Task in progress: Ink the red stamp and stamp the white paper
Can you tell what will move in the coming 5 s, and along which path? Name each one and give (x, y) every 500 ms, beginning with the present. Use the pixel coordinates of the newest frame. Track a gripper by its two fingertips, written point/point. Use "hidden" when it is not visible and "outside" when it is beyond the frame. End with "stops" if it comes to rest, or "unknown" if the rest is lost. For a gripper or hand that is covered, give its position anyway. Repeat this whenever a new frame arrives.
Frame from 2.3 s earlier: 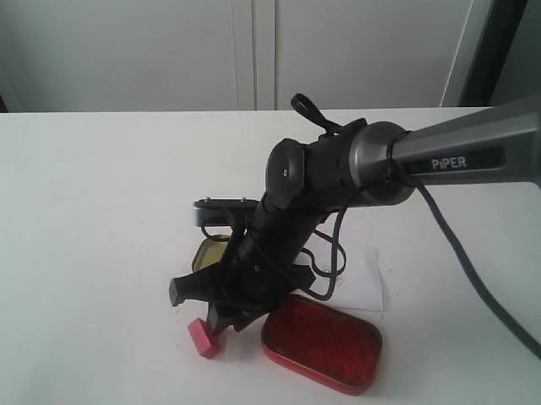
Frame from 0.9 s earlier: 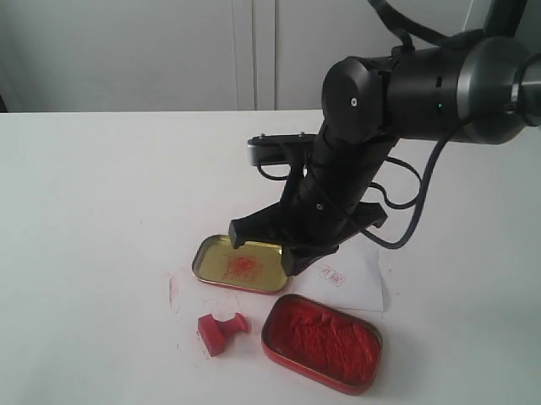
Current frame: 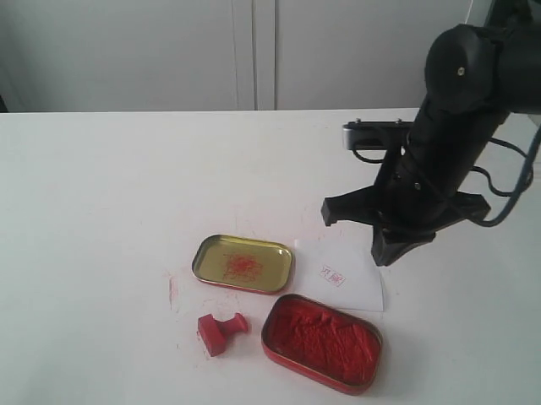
robot's right gripper: (376, 261)/(376, 261) (440, 264)/(440, 264) (502, 270)/(502, 270) (539, 270)/(539, 270) outside outside outside outside outside outside outside

